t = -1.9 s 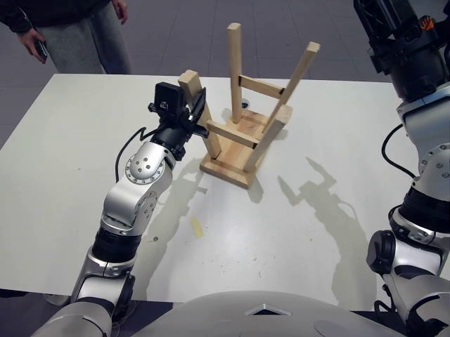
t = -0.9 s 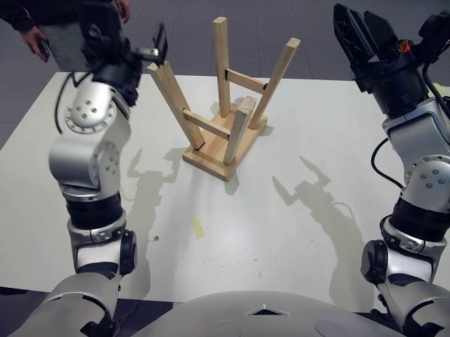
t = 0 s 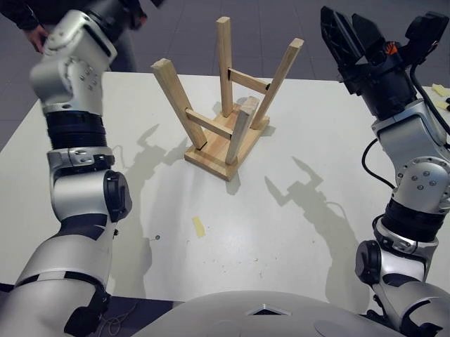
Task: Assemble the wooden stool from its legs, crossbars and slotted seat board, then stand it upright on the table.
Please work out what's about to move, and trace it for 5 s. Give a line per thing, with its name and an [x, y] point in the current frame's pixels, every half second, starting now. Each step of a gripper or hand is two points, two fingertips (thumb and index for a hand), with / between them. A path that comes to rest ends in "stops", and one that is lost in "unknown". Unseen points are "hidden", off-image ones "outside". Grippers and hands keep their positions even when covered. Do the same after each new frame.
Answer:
wooden stool: [226, 112] [227, 111] [213, 110] [209, 110] [209, 110] [209, 110] [217, 121] [225, 131] [224, 136] [218, 137] [216, 138]
left gripper: [127, 0]/[172, 0] [156, 18]/[196, 16] [65, 39]/[116, 42] [124, 107]/[158, 126] [185, 142]/[217, 166] [188, 147]/[214, 162] [196, 146]/[213, 155] [204, 146]/[212, 149] [184, 141]/[200, 154] [120, 116]/[155, 123] [99, 112]/[140, 119]
right gripper: [323, 7]/[353, 14] [292, 30]/[324, 32] [241, 129]/[267, 108] [256, 149]/[280, 128] [266, 142]/[292, 124] [266, 138]/[292, 120] [294, 126]/[312, 118] [321, 113]/[331, 115] [309, 131]/[320, 132] [293, 141]/[309, 135] [289, 149]/[306, 137]
hand on the left: [49, 36]/[45, 55] [54, 37]/[53, 58] [52, 38]/[50, 60] [51, 39]/[50, 61] [51, 39]/[50, 61] [51, 39]/[50, 61] [53, 32]/[55, 57] [55, 26]/[60, 53] [59, 29]/[63, 54] [60, 31]/[63, 54] [59, 33]/[61, 55]
hand on the right: outside [129, 6]/[134, 14] [126, 14]/[129, 21] [125, 16]/[128, 23] [125, 16]/[128, 23] [125, 16]/[128, 23] [126, 16]/[129, 23] stops

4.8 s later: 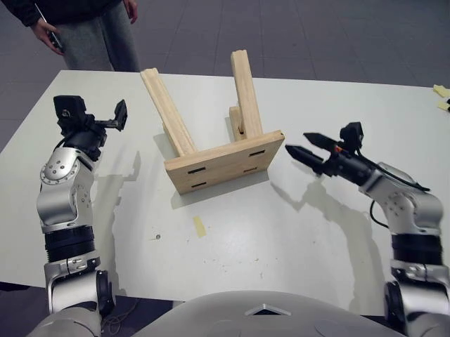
wooden stool: [215, 137] [216, 139] [217, 145] [216, 133] [216, 106] [216, 101] [219, 103] [232, 113] [241, 134] [250, 139] [256, 122]
left gripper: [76, 99]/[124, 99] [135, 131]/[165, 150] [179, 164]/[198, 200] [172, 147]/[195, 183] [138, 93]/[171, 123] [152, 99]/[177, 124] [178, 118]/[193, 138] [199, 134]/[209, 147] [191, 147]/[201, 163] [194, 146]/[205, 161] [195, 113]/[204, 117]
right gripper: [285, 145]/[303, 134] [294, 155]/[310, 143] [299, 163]/[313, 149] [298, 164]/[312, 151] [295, 161]/[309, 149] [291, 160]/[306, 148] [289, 159]/[304, 148] [293, 161]/[306, 149] [300, 176]/[309, 157] [285, 176]/[298, 162] [303, 136]/[313, 137]

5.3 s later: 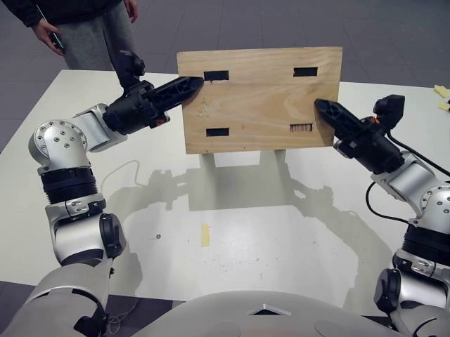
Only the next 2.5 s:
wooden stool: [257, 103] [249, 75] [248, 72] stops
left gripper: [197, 86]/[204, 79] [131, 44]/[136, 31] [122, 67]/[151, 62] [120, 78]/[163, 78] [133, 73]/[177, 76] [147, 76]/[190, 80]
right gripper: [315, 101]/[320, 114] [340, 46]/[331, 70] [345, 90]/[369, 107] [345, 120]/[388, 132] [342, 127]/[386, 138] [347, 131]/[391, 142]
hand on the left: [60, 32]/[64, 55] [60, 32]/[63, 55] outside outside [75, 15]/[86, 43] [93, 18]/[98, 43]
hand on the right: [130, 15]/[132, 22] [129, 15]/[131, 22] [121, 14]/[124, 21] [107, 8]/[110, 16] [94, 2]/[98, 8] outside

